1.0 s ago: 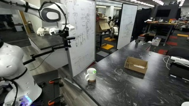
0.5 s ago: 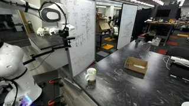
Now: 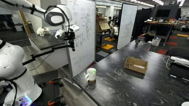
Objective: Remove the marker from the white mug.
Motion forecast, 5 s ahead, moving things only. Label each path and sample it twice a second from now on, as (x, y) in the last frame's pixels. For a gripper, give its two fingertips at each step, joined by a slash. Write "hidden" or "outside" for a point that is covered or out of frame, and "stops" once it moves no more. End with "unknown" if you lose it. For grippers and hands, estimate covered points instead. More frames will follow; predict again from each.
green marker: (93, 74) (93, 74) (93, 74) (93, 74) (93, 74) (93, 74) (93, 74) (93, 74) (92, 72) (91, 69) (90, 66)
gripper: (74, 50)/(73, 46) (81, 59)/(81, 54) (86, 66)/(87, 60) (87, 69)/(89, 65) (89, 70)/(90, 67) (92, 71)/(93, 68) (93, 73)/(94, 70) (93, 74)/(94, 71) (93, 74)/(94, 73) (94, 73)/(94, 72) (91, 66)/(91, 65)

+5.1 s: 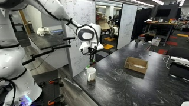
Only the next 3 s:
green marker: (90, 65) (98, 63) (102, 64) (104, 68) (105, 70) stops
gripper: (91, 65)/(91, 64) (99, 62)/(99, 61) (106, 64)/(106, 63) (105, 65)/(105, 63) (106, 63)/(106, 60) (107, 60)/(106, 55) (102, 58)/(100, 54)

